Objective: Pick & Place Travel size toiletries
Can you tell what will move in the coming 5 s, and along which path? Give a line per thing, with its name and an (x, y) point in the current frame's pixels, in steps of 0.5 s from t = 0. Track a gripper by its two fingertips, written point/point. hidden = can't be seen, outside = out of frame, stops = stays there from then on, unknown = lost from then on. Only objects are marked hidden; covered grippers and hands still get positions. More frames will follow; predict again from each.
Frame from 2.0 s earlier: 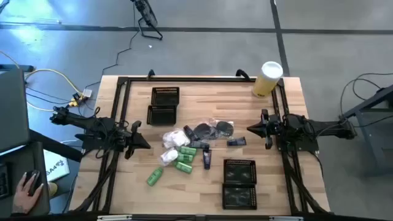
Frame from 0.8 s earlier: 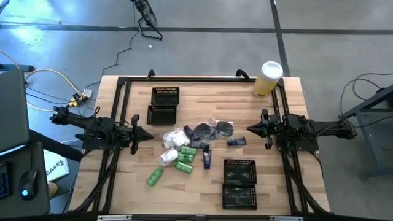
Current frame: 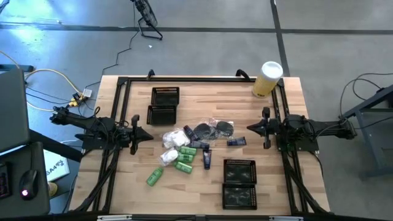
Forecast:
robot's left gripper: (154, 140)/(154, 140) (153, 143)/(153, 143) (153, 142)/(153, 142) (153, 142)/(153, 142) (153, 142)/(153, 142) (153, 142)/(153, 142) (153, 142)/(153, 142) (153, 141)/(153, 141) (153, 141)/(153, 141) (154, 134)/(154, 134) (155, 127)/(155, 127)
robot's right gripper: (247, 127)/(247, 127) (247, 130)/(247, 130) (247, 130)/(247, 130) (247, 130)/(247, 130) (247, 131)/(247, 131) (247, 127)/(247, 127) (246, 122)/(246, 122) (241, 122)/(241, 122) (236, 129)/(236, 129) (232, 135)/(232, 135) (233, 139)/(233, 139)

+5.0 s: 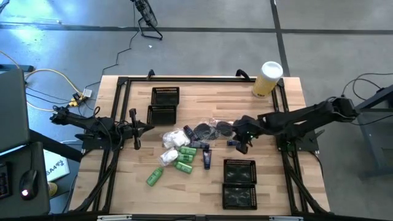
robot's right gripper: (233, 139)/(233, 139) (231, 139)/(231, 139) (230, 144)/(232, 137) (230, 146)/(230, 139) (229, 146)/(229, 139) stops

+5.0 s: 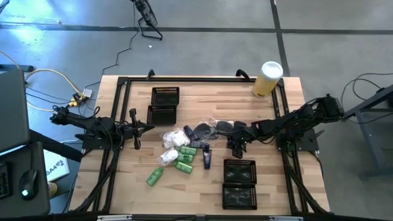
dark blue toiletry tube: (236, 144) (236, 144) (236, 144) (236, 144) (237, 144) (237, 144) (238, 144) (238, 143) (238, 145) (238, 149) (238, 155)
robot's right gripper: (227, 148)/(227, 141) (226, 147)/(227, 140) (226, 147)/(227, 142) (226, 146)/(227, 142) (227, 147)/(228, 141) (227, 146)/(228, 140) (229, 146)/(230, 141) (228, 146)/(229, 141) (227, 142)/(228, 137) (228, 144)/(228, 140) (230, 157)/(230, 153)

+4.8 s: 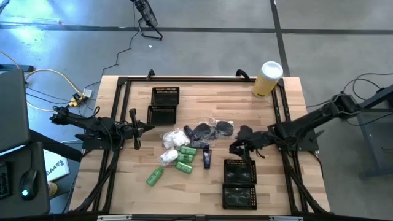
dark blue toiletry tube: (238, 150) (238, 161) (238, 168) (237, 170) stops
robot's right gripper: (229, 153)/(230, 148) (230, 163)/(231, 158) (232, 168)/(232, 163) (232, 171)/(233, 163) (232, 171)/(233, 162) (232, 166)/(231, 159) (226, 146)/(226, 142) (223, 136)/(223, 131) (222, 121)/(224, 117) (222, 120)/(223, 117) (224, 126)/(226, 123)

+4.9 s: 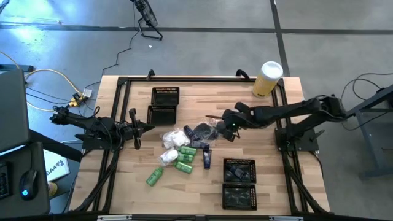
robot's right gripper: (224, 124)/(226, 122) (224, 126)/(226, 122) (225, 136)/(228, 129) (227, 131)/(231, 126) (225, 130)/(228, 125) (224, 137)/(225, 130) (221, 138)/(222, 130) (217, 136)/(219, 129) (218, 140)/(220, 133) stops

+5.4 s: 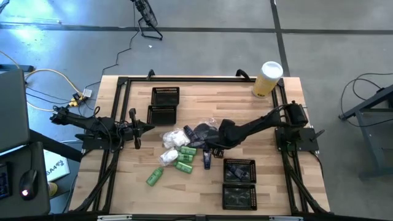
robot's right gripper: (218, 138)/(221, 132) (220, 137)/(220, 137) (221, 128)/(221, 128) (222, 123)/(222, 123) (228, 125)/(228, 125) (224, 132)/(225, 130) (221, 132)/(224, 126) (221, 129)/(225, 124) (222, 128)/(223, 128) (223, 125)/(223, 125) (219, 119)/(219, 119)

